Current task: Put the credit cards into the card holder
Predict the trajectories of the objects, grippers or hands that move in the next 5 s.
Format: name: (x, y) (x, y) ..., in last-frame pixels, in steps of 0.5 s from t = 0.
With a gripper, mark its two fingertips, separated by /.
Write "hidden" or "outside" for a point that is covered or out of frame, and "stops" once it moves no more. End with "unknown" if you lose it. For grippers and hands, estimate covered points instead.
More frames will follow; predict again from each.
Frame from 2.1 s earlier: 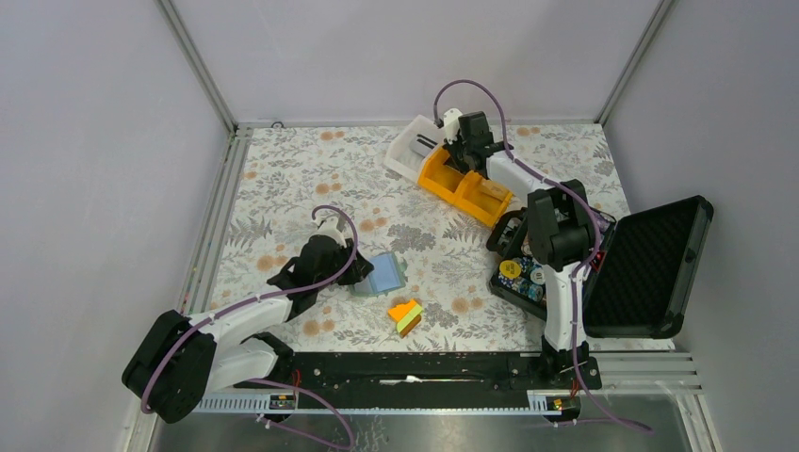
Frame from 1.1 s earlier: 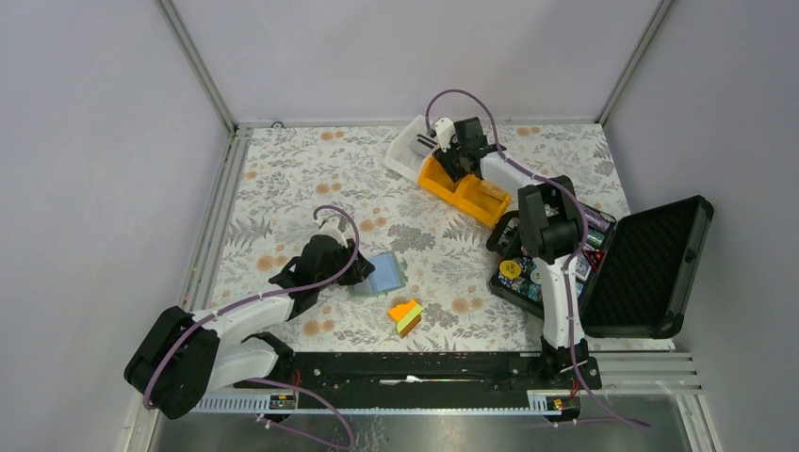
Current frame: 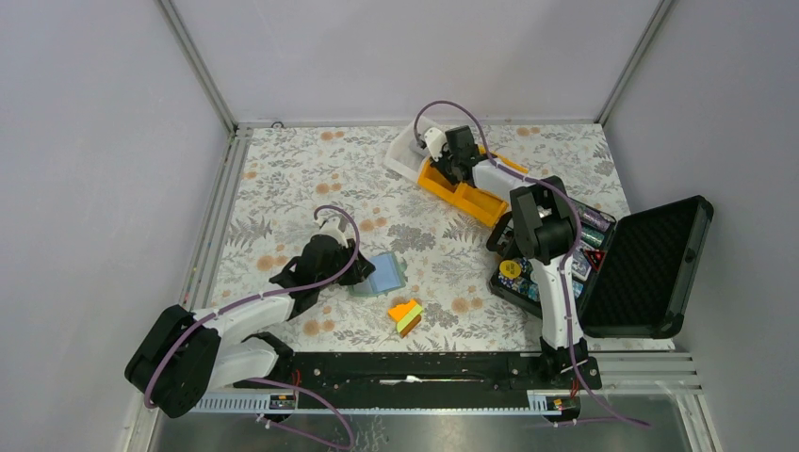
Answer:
robot's left gripper: (368, 266)/(373, 266) (368, 266)/(373, 265) (367, 266)/(372, 265) (367, 266)/(372, 265) (367, 264)/(372, 264) (366, 265)/(371, 264) (364, 268)/(369, 267) (363, 268)/(368, 267) (360, 266)/(365, 265) (349, 262)/(362, 258) (339, 272)/(358, 264)
robot's right gripper: (448, 174)/(449, 173) (446, 179)/(453, 170) (446, 164)/(457, 151) (448, 177)/(460, 163) (457, 165)/(459, 164) (454, 170)/(461, 163) (446, 183)/(458, 168) (448, 177)/(449, 176) (447, 168)/(449, 166) (443, 169)/(456, 158) (448, 173)/(461, 164)

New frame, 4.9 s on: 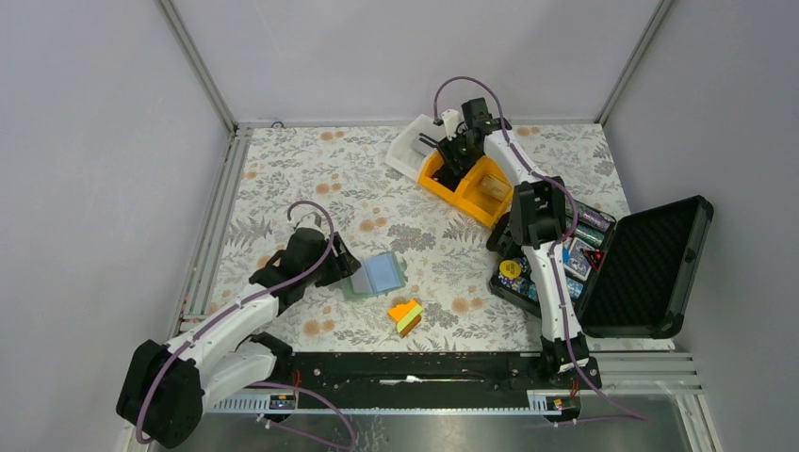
gold credit card with black stripe: (493, 190) (493, 190) (493, 191) (488, 198) (471, 217) (468, 220) hidden hidden hidden hidden hidden
orange two-compartment bin: (472, 185) (471, 186) (471, 187) (465, 194) (447, 216) stops
white plastic bin: (415, 149) (415, 149) (415, 149) (408, 157) (386, 184) stops
robot's left gripper: (339, 271)/(358, 263) (342, 274)/(355, 269) (344, 272)/(354, 267) (344, 256)/(355, 252) (341, 254)/(353, 250) (323, 215)/(355, 207) (298, 211)/(334, 207) (298, 217)/(334, 214) stops
robot's right gripper: (449, 174)/(462, 164) (445, 174)/(451, 170) (442, 178)/(448, 174) (433, 188)/(440, 184) (410, 214)/(417, 209) (410, 194)/(424, 181) (457, 236)/(475, 220) (461, 232)/(476, 216) (460, 234)/(474, 215) (462, 228)/(473, 213) (465, 222)/(467, 217)

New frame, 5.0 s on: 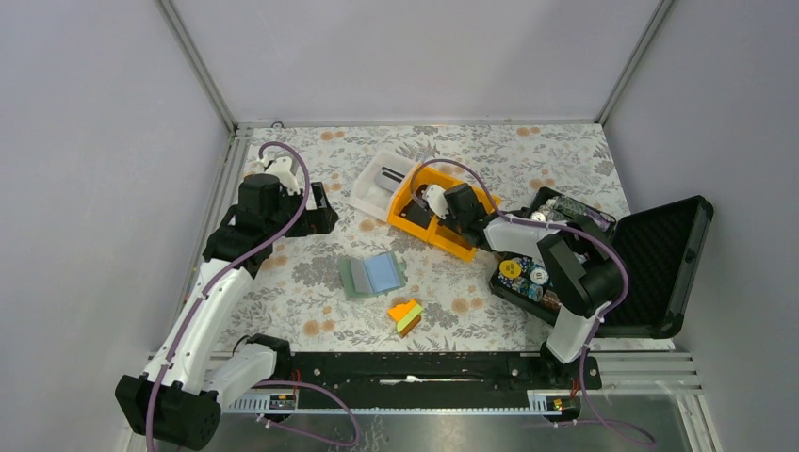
gold credit card with black stripe: hidden hidden hidden hidden hidden hidden hidden hidden hidden (454, 192) (408, 209)
robot's left gripper: (300, 218)/(336, 215) (300, 218)/(336, 215) (300, 218)/(336, 215) (300, 218)/(336, 215) (300, 218)/(336, 215) (300, 218)/(336, 215) (300, 218)/(336, 215) (301, 219)/(336, 217) (301, 219)/(337, 217) (315, 215)/(347, 215) (363, 219)/(380, 224)
robot's right gripper: (465, 222)/(467, 217) (465, 213)/(465, 213) (456, 229)/(468, 213) (464, 227)/(473, 215) (463, 227)/(470, 218) (467, 219)/(467, 219) (467, 217)/(467, 217) (465, 212)/(465, 212) (464, 214)/(464, 214) (461, 195)/(461, 195) (414, 215)/(414, 215)

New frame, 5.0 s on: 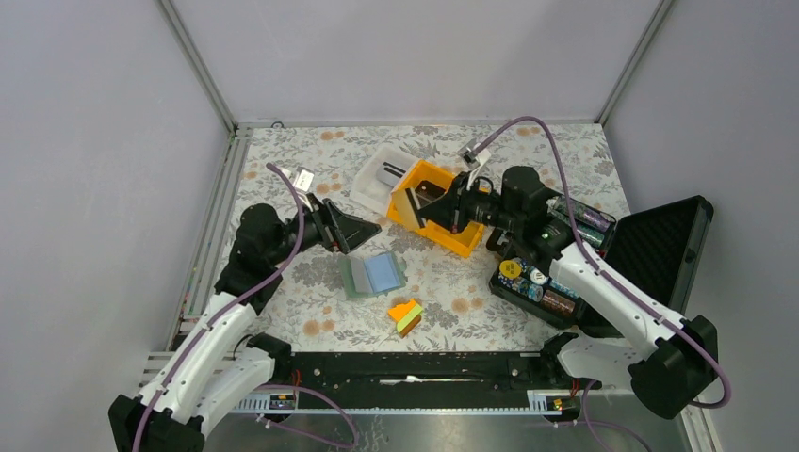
gold credit card with black stripe: (409, 207) (386, 230) (387, 232) (391, 241) (395, 250) (390, 256) (383, 258) (377, 261) (373, 263) (369, 264) (364, 270)
robot's left gripper: (362, 219)/(379, 224) (373, 221)/(376, 225) (377, 227)/(377, 228) (375, 226)/(381, 231) (354, 246)/(376, 241) (377, 250)/(383, 249) (382, 250)/(382, 250) (373, 256)/(374, 256) (369, 253)/(370, 253) (366, 259)/(366, 258) (361, 265)/(362, 265)
robot's right gripper: (418, 211)/(418, 211) (398, 230)/(398, 230) (397, 236)/(397, 232) (397, 236)/(397, 236) (403, 251)/(403, 251) (397, 255)/(397, 255) (393, 257)/(393, 257) (395, 262)/(408, 257) (393, 263)/(407, 257) (404, 259)/(404, 259) (409, 259)/(409, 259)

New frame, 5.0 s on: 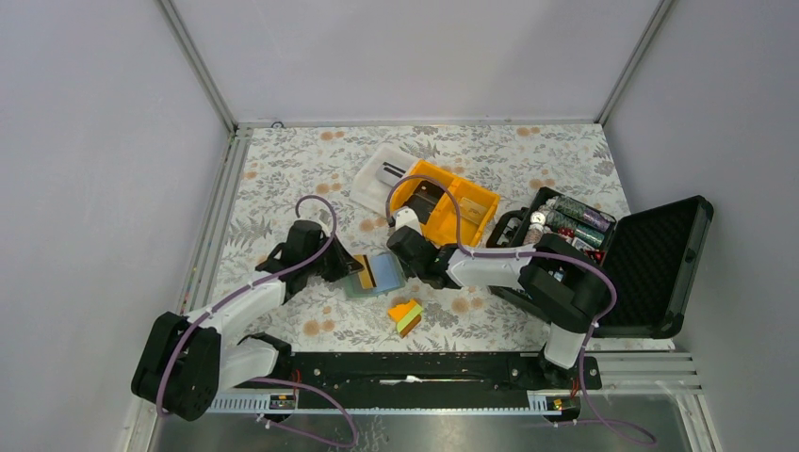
robot's left gripper: (361, 266)/(361, 266) (357, 268)/(358, 268) (357, 272)/(358, 272) (358, 272)/(359, 272) (362, 272)/(362, 271) (363, 272)/(363, 272) (367, 273)/(367, 273) (368, 274)/(370, 272) (358, 278)/(367, 272) (358, 281)/(366, 276) (373, 282)/(380, 279)

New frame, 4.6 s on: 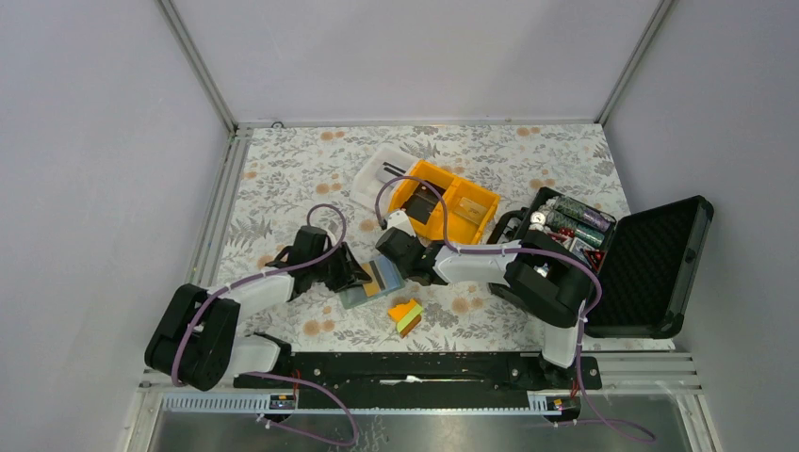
robot's left gripper: (363, 282)/(370, 278) (373, 282)/(380, 278) (374, 275)/(384, 271) (372, 275)/(388, 271) (342, 265)/(372, 259) (327, 283)/(353, 276) (335, 280)/(350, 275) (342, 279)/(347, 277) stops
robot's right gripper: (410, 262)/(410, 262) (410, 262)/(410, 262) (410, 262)/(410, 262) (410, 264)/(412, 263) (402, 270)/(416, 263) (383, 286)/(391, 283) (387, 283)/(394, 280) (388, 283)/(393, 281) (387, 281)/(389, 280) (382, 277)/(384, 276) (373, 275)/(376, 274)

